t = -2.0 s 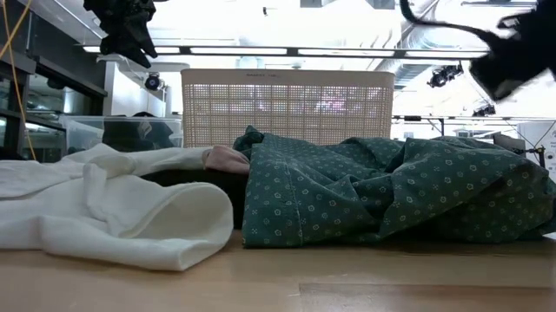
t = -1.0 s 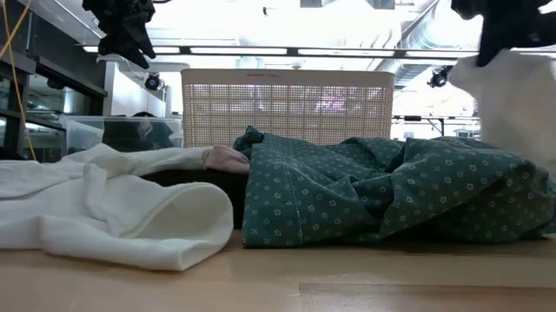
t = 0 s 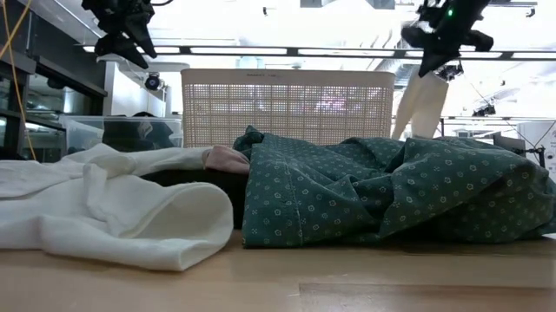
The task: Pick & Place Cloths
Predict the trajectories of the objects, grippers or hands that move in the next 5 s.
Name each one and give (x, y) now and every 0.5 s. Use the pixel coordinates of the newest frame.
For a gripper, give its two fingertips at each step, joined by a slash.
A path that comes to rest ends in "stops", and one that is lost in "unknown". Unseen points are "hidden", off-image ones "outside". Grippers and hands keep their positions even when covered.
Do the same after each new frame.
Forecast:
robot's right gripper: (421, 75)/(421, 75) (413, 121)/(413, 121) (404, 155)/(404, 155) (413, 173)/(413, 173) (404, 175)/(410, 176) (395, 146)/(413, 150) (422, 116)/(443, 123) (462, 85)/(493, 92) (550, 72)/outside outside outside

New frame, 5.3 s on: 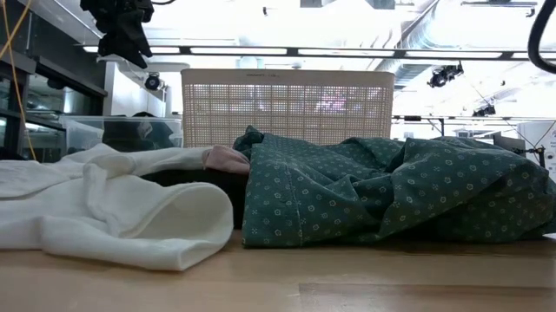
red sock with white tip: hidden hidden hidden (507, 110) (447, 119) (421, 125) hidden hidden hidden hidden hidden
robot's left gripper: (145, 67)/(150, 56) (145, 67)/(150, 57) (145, 67)/(149, 57) (145, 67)/(149, 57) (144, 67)/(149, 57) (144, 67)/(149, 57) (144, 67)/(149, 57) (144, 67)/(149, 57) (144, 67)/(149, 57) (138, 69)/(144, 58) (133, 57)/(137, 46)
robot's right gripper: outside outside outside (489, 97)/(490, 97) (445, 106)/(446, 106) (409, 128)/(410, 128) (408, 165)/(408, 165) (405, 172)/(408, 172) (397, 148)/(415, 150) (404, 111)/(427, 119) (410, 77)/(433, 93)

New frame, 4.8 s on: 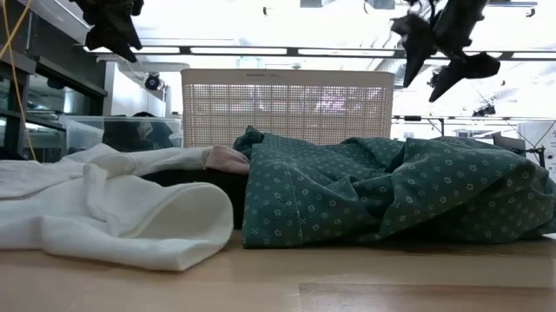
green floral garment: (394, 191) (394, 191) (394, 191) (395, 190) (396, 189) (405, 174) (415, 154) (334, 31) hidden hidden (328, 17)
robot's right gripper: (406, 88)/(430, 101) (427, 65)/(446, 88) (397, 119)/(398, 138) (389, 202)/(380, 198) (411, 242)/(392, 234) (466, 245)/(463, 246) (387, 92)/(388, 100) outside outside outside outside

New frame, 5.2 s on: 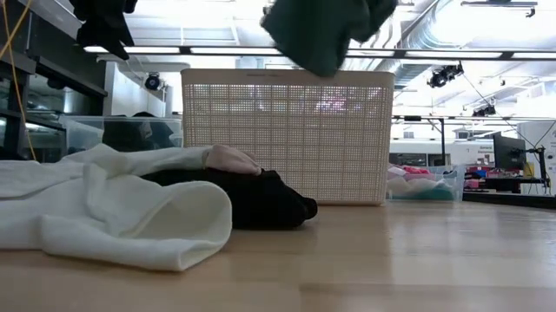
green floral garment: (328, 17) (361, 30) (349, 33) (324, 54) (299, 81) (288, 121) (289, 151) (290, 163) (289, 168) stops
robot's left gripper: (127, 59)/(132, 47) (127, 59)/(132, 47) (126, 59)/(134, 47) (126, 59)/(134, 47) (130, 58)/(137, 46) (129, 58)/(137, 46) (130, 58)/(137, 46) (129, 59)/(136, 48) (128, 60)/(135, 48) (121, 61)/(126, 50) (103, 57)/(105, 40)
robot's right gripper: outside outside outside outside (305, 29)/(307, 30) (285, 67)/(286, 69) (282, 104)/(285, 106) (275, 125)/(279, 127) (263, 108)/(281, 123) (273, 58)/(292, 77) (311, 41)/(336, 56)

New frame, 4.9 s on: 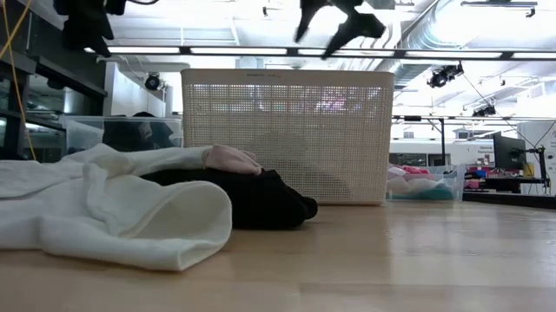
white shirt: (111, 206) (111, 206) (111, 206) (111, 206) (111, 206) (111, 206) (111, 206) (111, 202) (120, 166) (148, 91) (163, 46)
robot's left gripper: (108, 55)/(111, 39) (85, 65)/(87, 41) (151, 24)/outside (124, 71)/(116, 50) (108, 127)/(89, 123) (103, 149)/(84, 150) (106, 153)/(92, 155) (86, 165)/(85, 165) (119, 79)/(118, 79) outside outside
robot's right gripper: (300, 41)/(323, 57) (351, 36)/(379, 45) (366, 17)/(388, 28) (377, 4)/(395, 17) stops

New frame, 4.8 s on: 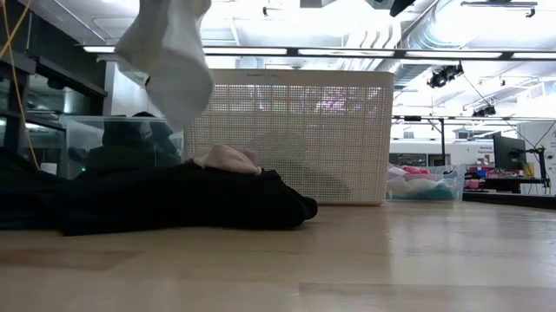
white shirt: (167, 45) (158, 47) (149, 49) (148, 61) (152, 80) (157, 103) (160, 120) (160, 133) stops
robot's left gripper: outside outside outside outside (170, 3)/(170, 3) (147, 61)/(147, 61) (132, 100)/(132, 100) (126, 144)/(126, 144) (133, 127)/(141, 126) (140, 92)/(157, 87) (173, 94)/(174, 93)
robot's right gripper: (380, 4)/(394, 17) (377, 7)/(392, 20) (370, 12)/(387, 24) stops

